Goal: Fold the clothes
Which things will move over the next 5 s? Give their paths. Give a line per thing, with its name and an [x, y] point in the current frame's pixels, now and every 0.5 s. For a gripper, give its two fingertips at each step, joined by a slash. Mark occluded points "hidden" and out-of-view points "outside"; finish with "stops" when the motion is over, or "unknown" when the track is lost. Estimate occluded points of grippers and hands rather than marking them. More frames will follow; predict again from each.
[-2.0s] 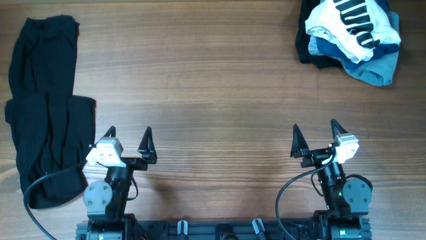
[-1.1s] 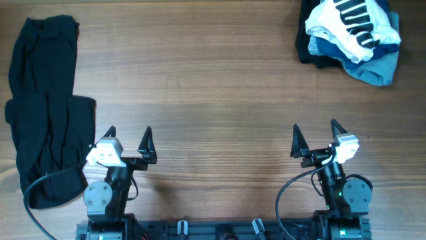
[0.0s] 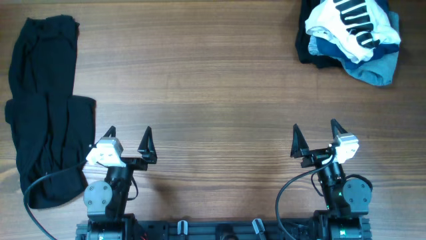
robot's left gripper: [115, 127]/[148, 127] [115, 127]/[148, 127] [115, 127]/[148, 127] [115, 127]/[148, 127] [115, 127]/[148, 127] [115, 127]/[148, 127] [115, 127]/[148, 127] [115, 127]/[148, 127] [115, 127]/[148, 127] [105, 119]/[140, 120] [102, 91]/[137, 83]
robot's right gripper: [296, 125]/[331, 120] [296, 125]/[331, 120] [296, 125]/[331, 120] [296, 125]/[331, 120] [296, 125]/[331, 120] [296, 125]/[331, 120] [296, 125]/[331, 120] [296, 125]/[331, 120] [297, 125]/[332, 120] [305, 116]/[343, 106] [283, 61]/[313, 52]

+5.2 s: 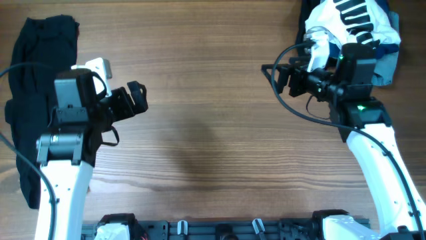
black t-shirt: [49, 115] [49, 115] [49, 115] [49, 115] [107, 102] [165, 89] [168, 75] [166, 65] [184, 60] [167, 77] [170, 53]
robot's left gripper: [110, 98]/[144, 88] [98, 109]/[126, 94] [77, 112]/[100, 97] [88, 110]/[96, 105] [115, 53]/[115, 53] outside outside outside outside outside outside
robot's right gripper: [263, 67]/[288, 59] [241, 81]/[266, 70] [239, 87]/[261, 80] [239, 87]/[260, 80] [240, 86]/[258, 81] [231, 79]/[251, 69] [223, 84]/[241, 71] [188, 104]/[202, 87] [223, 69]/[223, 69] [274, 22]/[274, 22] outside

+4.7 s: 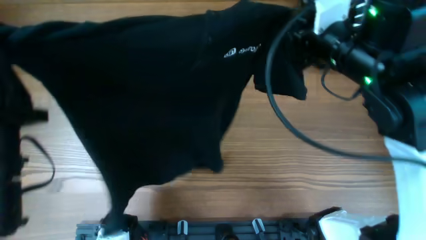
black t-shirt: [150, 90] [183, 28] [190, 65] [196, 101] [195, 103] [194, 106] [195, 111] [198, 115] [156, 114] [145, 116] [190, 85]
robot's left gripper: outside outside [123, 89]/[123, 88] [135, 138]/[153, 131] [109, 77]/[133, 63] [84, 78]/[105, 61] [84, 79]/[106, 62] [122, 77]/[137, 70] [68, 82]/[68, 82] [59, 87]/[59, 87] [110, 88]/[110, 88]
robot's right gripper: [280, 13]/[280, 13] outside [249, 65]/[249, 65] [245, 133]/[265, 130] [197, 112]/[216, 98] [218, 113]/[218, 112] [220, 188]/[244, 178] [225, 130]/[253, 125] [229, 115]/[252, 113] [217, 108]/[218, 108] [261, 12]/[263, 12]

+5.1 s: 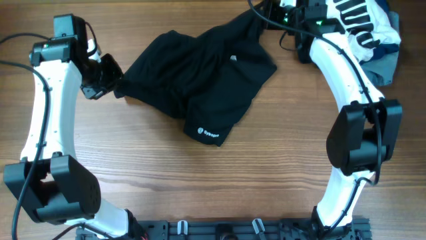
black t-shirt: [202, 77] [202, 75] [202, 75] [203, 60] [103, 82] [136, 60] [255, 63] [223, 87] [212, 87] [202, 87] [198, 86]
robot's left gripper: [118, 85]/[119, 85] [111, 87]/[111, 86] [109, 82]/[109, 82] [100, 79]/[101, 79] [34, 30]/[34, 29] outside outside [144, 4]/[144, 4] [87, 24]/[87, 24] [93, 43]/[93, 43] [99, 56]/[99, 56]
robot's right gripper: [254, 10]/[272, 11] [228, 108]/[254, 107] [217, 138]/[229, 135] [263, 80]/[263, 80] [325, 10]/[342, 12] [324, 8]/[343, 13] [328, 14]/[349, 19] [247, 72]/[267, 71] [229, 122]/[247, 122] [248, 113]/[248, 113] [265, 83]/[265, 83]

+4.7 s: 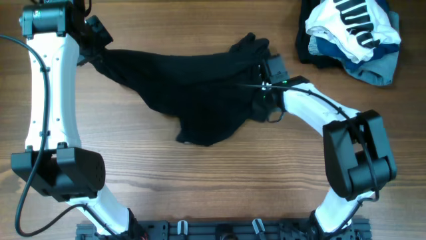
black t-shirt: [198, 87] [198, 86] [199, 86] [199, 85] [198, 83] [197, 81] [195, 79] [186, 79] [179, 71] [206, 32] [220, 29]
robot's left gripper: [97, 49]/[97, 48] [102, 57]/[102, 57] [101, 51]/[101, 51] [100, 51]/[100, 51] [97, 54]/[98, 54] [97, 54]/[98, 54] [98, 55]/[98, 55] [87, 49]/[87, 49] [4, 64]/[4, 63] outside [100, 19]/[100, 19]
robot's right gripper: [262, 102]/[262, 102] [261, 82]/[267, 83] [217, 140]/[238, 132] [238, 135]/[238, 135] [251, 81]/[251, 81] [235, 105]/[263, 102] [233, 122]/[247, 121] [279, 54]/[279, 54] [382, 39]/[382, 39] outside outside

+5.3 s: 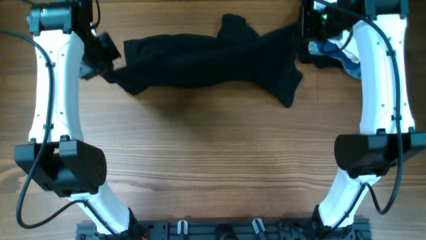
black t-shirt: [216, 61] [210, 85] [203, 98] [200, 97] [198, 97] [198, 97] [198, 97] [198, 97] [198, 97] [197, 96] [196, 93]
robot's left gripper: [108, 71]/[109, 71] [113, 127]/[114, 127] [133, 160]/[133, 160] [125, 142]/[125, 142] [120, 132]/[123, 129] [122, 126]/[125, 124] [124, 126]/[126, 124] [123, 125]/[127, 123] [123, 125]/[127, 123] [123, 125]/[127, 123] [123, 129]/[127, 127]
robot's right gripper: [295, 35]/[295, 35] [300, 115]/[300, 115] [291, 118]/[291, 118] [282, 105]/[282, 105] [281, 95]/[281, 95] [270, 95]/[294, 98] [253, 107]/[262, 107] [251, 113]/[260, 114] [251, 116]/[257, 116] [243, 91]/[243, 91] [229, 84]/[256, 89]

